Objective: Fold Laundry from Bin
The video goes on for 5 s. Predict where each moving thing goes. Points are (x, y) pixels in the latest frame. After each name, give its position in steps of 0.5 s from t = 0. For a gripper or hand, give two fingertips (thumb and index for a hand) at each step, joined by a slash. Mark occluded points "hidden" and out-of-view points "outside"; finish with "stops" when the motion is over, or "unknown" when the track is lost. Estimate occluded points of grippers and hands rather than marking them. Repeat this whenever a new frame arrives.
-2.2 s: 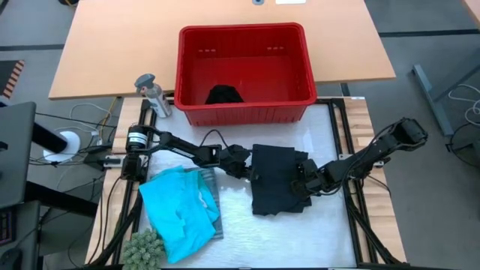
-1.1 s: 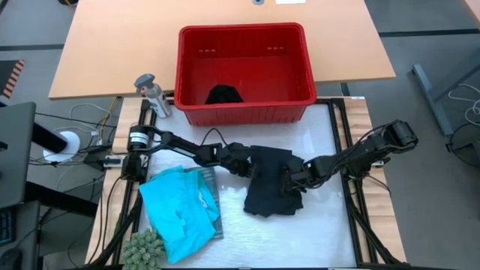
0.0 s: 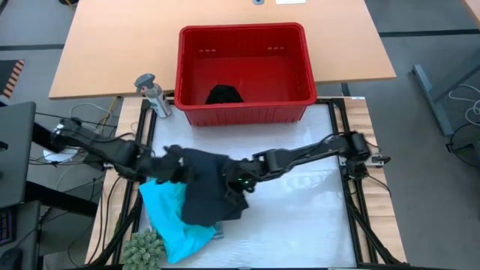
folded dark gray shorts: (211, 187) (189, 202) (184, 209) (178, 211) (176, 213) (181, 212) (182, 212) stops
left gripper: (192, 173)/(191, 176) (169, 191)/(167, 194) (157, 211)/(156, 214) (152, 213)/(150, 216) (150, 215)/(149, 218) (152, 215)/(150, 223) (143, 201)/(141, 210) (161, 197)/(158, 204) (175, 197)/(172, 202) (174, 206)/(171, 210) (172, 201)/(170, 205)
right gripper: (225, 188)/(227, 191) (203, 196)/(205, 199) (201, 201)/(203, 204) (197, 202)/(198, 205) (195, 204)/(197, 207) (198, 202)/(202, 208) (204, 194)/(209, 200) (199, 194)/(203, 197) (195, 195)/(199, 196) (196, 195)/(199, 196) (196, 175)/(199, 177)

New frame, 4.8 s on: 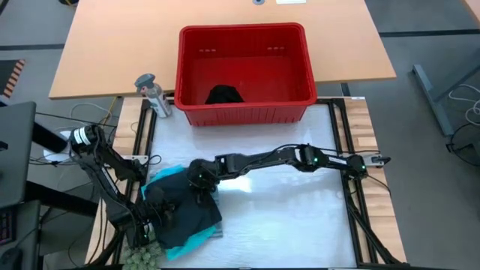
black Puma boxer briefs: (224, 98) (224, 98) (224, 98) (224, 98) (224, 98) (224, 98) (224, 98) (224, 98) (225, 97) (230, 86) (235, 78)
left gripper: (173, 205)/(171, 209) (171, 196)/(169, 200) (163, 124)/(161, 130) (172, 64)/(174, 74) (206, 45)/(208, 54) (219, 54)/(216, 59) (228, 66)/(221, 69) (229, 83)/(220, 86) (229, 88)/(220, 90) (230, 74)/(228, 76) (234, 57)/(232, 59)
right gripper: (197, 192)/(200, 194) (195, 149)/(197, 152) (236, 100)/(239, 104) (271, 66)/(274, 69) (286, 49)/(288, 52) (291, 46)/(294, 49) (295, 44)/(297, 47) (294, 44)/(296, 47) (293, 43)/(295, 46) (296, 36)/(298, 39) (299, 33)/(301, 36)
hand on the left: outside outside outside outside outside outside (207, 242)/(191, 228) (204, 247)/(189, 231) (199, 253)/(186, 231) (198, 259)/(186, 240) (199, 265)/(185, 254)

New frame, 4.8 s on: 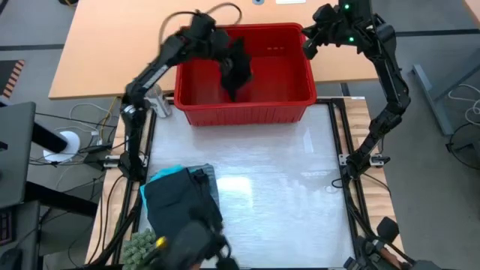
black Puma boxer briefs: (235, 72) (235, 86) (267, 160) (273, 202) (263, 180) (260, 173) stops
left gripper: (235, 56)/(233, 59) (233, 58)/(232, 61) (264, 143)/(262, 146) (273, 172)/(271, 175) (254, 162)/(251, 165) (252, 158)/(245, 168) (243, 164)/(240, 177) (235, 173)/(236, 186) (233, 179)/(232, 193) stops
right gripper: (301, 30)/(304, 33) (295, 38)/(298, 40) (311, 52)/(313, 56) (336, 61)/(338, 64) (333, 80)/(335, 83) (299, 131)/(301, 138) (268, 169)/(272, 177) (252, 190)/(259, 198) (254, 194)/(262, 200) stops

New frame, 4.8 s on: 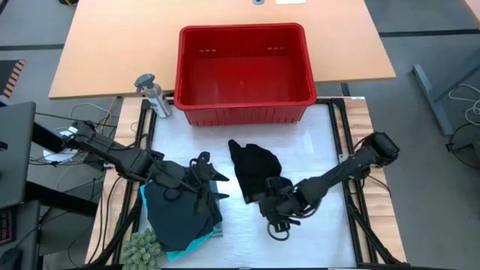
black Puma boxer briefs: (259, 175) (258, 175) (257, 175) (251, 178) (250, 178) (249, 176) (249, 173) (251, 169) (267, 158) (268, 138) (273, 127)
left gripper: (229, 180)/(230, 196) (228, 179)/(230, 193) (227, 177)/(229, 191) (231, 193)/(232, 206) (233, 199)/(233, 209) (234, 198)/(234, 206) (236, 197)/(236, 202) (240, 191)/(240, 194) (253, 162)/(253, 165) (251, 132)/(251, 135) (250, 135)/(250, 138)
right gripper: (254, 196)/(264, 202) (257, 195)/(264, 200) (260, 195)/(263, 197) (259, 187)/(263, 189) (259, 185)/(262, 187) (261, 181)/(264, 184) (264, 176)/(267, 179) (270, 170)/(272, 172) (286, 159)/(288, 161) (299, 135)/(301, 138) (309, 135)/(311, 138)

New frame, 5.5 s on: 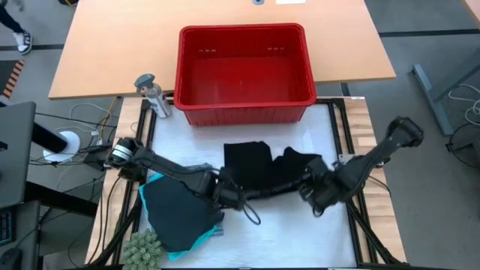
black Puma boxer briefs: (268, 172) (269, 183) (274, 191) (280, 201) (281, 202) (281, 202) (281, 202) (281, 202) (281, 202) (281, 202) (281, 191)
left gripper: (241, 195)/(241, 198) (238, 209)/(238, 212) (236, 215)/(236, 217) (234, 221)/(233, 223) (234, 220)/(232, 223) (235, 217)/(232, 222) (238, 212)/(231, 220) (242, 199)/(235, 208) (246, 165)/(242, 176) (233, 158)/(230, 164) (228, 158)/(225, 163)
right gripper: (305, 179)/(306, 182) (293, 209)/(294, 212) (301, 224)/(303, 227) (311, 237)/(313, 240) (308, 238)/(310, 241) (308, 238)/(313, 244) (311, 237)/(317, 243) (307, 225)/(312, 232) (275, 197)/(279, 203) (255, 185)/(258, 189) (255, 166)/(258, 168)

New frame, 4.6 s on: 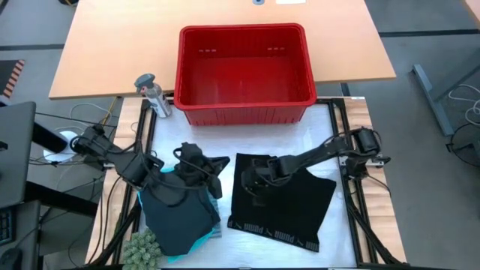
black Puma boxer briefs: (281, 202) (281, 189) (281, 176) (281, 174) (281, 174) (276, 182) (269, 194) stops
left gripper: (230, 157)/(227, 162) (227, 158)/(224, 163) (224, 162)/(222, 166) (227, 173)/(225, 177) (231, 180)/(228, 183) (231, 182)/(228, 186) (233, 181)/(230, 185) (240, 168)/(235, 172) (248, 155)/(240, 159) (245, 153)/(241, 155) (243, 152)/(241, 155)
right gripper: (251, 184)/(254, 187) (256, 161)/(259, 164) (266, 139)/(269, 142) (288, 159)/(291, 162) (291, 193)/(294, 196) (279, 207)/(282, 210) (268, 208)/(272, 211) (275, 181)/(279, 187) (281, 155)/(287, 162) (282, 152)/(285, 156) (285, 154)/(288, 157)

